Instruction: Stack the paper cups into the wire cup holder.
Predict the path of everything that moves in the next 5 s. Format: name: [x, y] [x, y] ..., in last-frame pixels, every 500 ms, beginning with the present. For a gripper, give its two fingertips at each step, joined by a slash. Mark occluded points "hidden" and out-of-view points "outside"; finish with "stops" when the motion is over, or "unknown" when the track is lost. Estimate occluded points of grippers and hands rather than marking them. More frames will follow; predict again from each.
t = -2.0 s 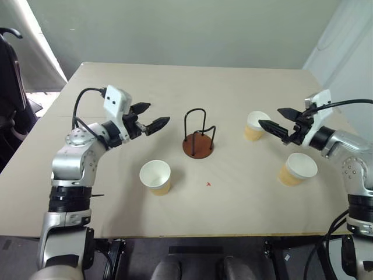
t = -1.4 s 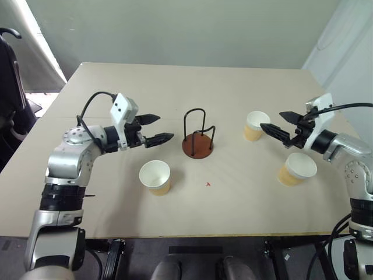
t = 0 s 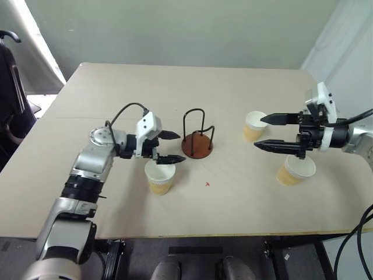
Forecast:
wire cup holder with round wooden base: [198, 138] [198, 138] [198, 138] [198, 138] [198, 138] [200, 139] [202, 140] [203, 142] [212, 150] [215, 156] [217, 160]
left gripper: [181, 137]/[186, 158] [180, 139]/[185, 160] [175, 127]/[181, 148] [182, 122]/[189, 143] [196, 123]/[202, 145] [202, 128]/[206, 145] [208, 132]/[210, 143] [213, 137]/[214, 141] [223, 146]/[225, 150] [227, 153]/[228, 158] [231, 154]/[231, 171]
right gripper: [260, 120]/[254, 143] [261, 121]/[254, 145] [261, 121]/[255, 145] [263, 122]/[257, 146] [263, 123]/[257, 146] [263, 123]/[256, 147] [262, 124]/[256, 148] [262, 124]/[255, 149] [268, 128]/[263, 153] [276, 132]/[272, 159] [280, 134]/[277, 161]

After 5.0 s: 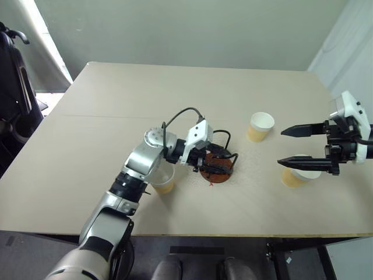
yellow and white paper cup: [301, 171] [301, 171] [301, 171] [301, 171] [301, 171] [301, 171] [295, 167] [284, 161] [237, 116] [232, 128] [217, 146]
left gripper: [231, 154]/[231, 171] [221, 150]/[219, 175] [207, 139]/[204, 165] [198, 126]/[199, 151] [203, 121]/[203, 146] [205, 120]/[205, 145] [198, 120]/[197, 146] [185, 121]/[184, 146] [181, 121]/[181, 146] [182, 120]/[182, 145] [179, 117]/[180, 142]
right gripper: [280, 134]/[277, 161] [280, 131]/[277, 159] [278, 132]/[275, 160] [281, 140]/[278, 167] [294, 157]/[290, 184] [300, 167]/[297, 194] [293, 166]/[289, 186] [286, 162]/[279, 169] [241, 117]/[234, 126] [237, 128]/[230, 138] [226, 130]/[225, 145]

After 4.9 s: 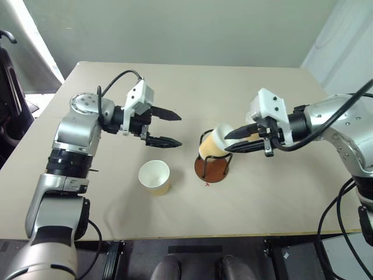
yellow and white paper cup: [218, 143] [213, 154] [213, 154] [212, 154] [212, 154] [212, 154] [212, 154] [212, 154] [212, 154] [213, 154] [215, 154]
yellow and white paper cup: [155, 177] [153, 178] [153, 178] [152, 178] [152, 178] [152, 178] [152, 178] [152, 178] [152, 177] [177, 151] [202, 124]
left gripper: [182, 119]/[182, 144] [169, 108]/[171, 135] [145, 148]/[137, 177] [149, 167]/[136, 199] [155, 175]/[140, 206] [162, 177]/[146, 207] [164, 177]/[147, 206] [156, 178]/[139, 206] [152, 184]/[153, 190] [176, 157]/[178, 163] [201, 129]/[203, 137]
right gripper: [224, 138]/[224, 149] [231, 100]/[226, 125] [255, 111]/[251, 135] [255, 117]/[251, 140] [256, 120]/[252, 144] [254, 124]/[251, 152] [251, 126]/[250, 157] [249, 127]/[248, 158] [251, 130]/[252, 160] [254, 131]/[255, 160] [257, 132]/[258, 159]

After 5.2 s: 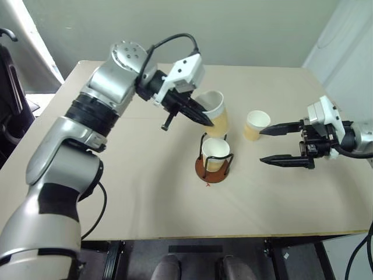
yellow and white paper cup: [212, 114] [216, 121] [216, 126] [216, 135] [217, 147] [216, 147] stops
yellow and white paper cup: [257, 125] [258, 126] [259, 126] [259, 126] [259, 126] [259, 126] [256, 125] [252, 119] [248, 112] [243, 105] [230, 123]
left gripper: [210, 118]/[213, 126] [215, 125]/[217, 134] [215, 131]/[217, 139] [217, 136]/[215, 146] [224, 132]/[212, 151] [223, 107]/[215, 136] [200, 103]/[195, 132] [192, 106]/[188, 134] [184, 107]/[179, 135] [175, 108]/[171, 136] [176, 113]/[171, 140]
right gripper: [259, 132]/[259, 159] [260, 133]/[260, 160] [260, 132]/[260, 159] [260, 132]/[259, 159] [259, 131]/[258, 157] [258, 126]/[254, 149] [263, 113]/[255, 133] [256, 111]/[249, 128] [251, 110]/[243, 122] [245, 108]/[237, 117] [234, 126]/[227, 135]

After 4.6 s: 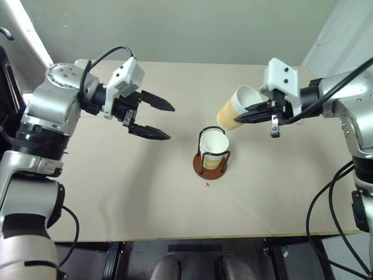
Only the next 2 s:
yellow and white paper cup: [239, 108] [228, 126] [219, 141] [213, 146] [213, 146]
right gripper: [241, 110]/[234, 120] [232, 130]/[226, 139] [219, 135]/[216, 148] [221, 114]/[218, 130] [238, 99]/[230, 109]

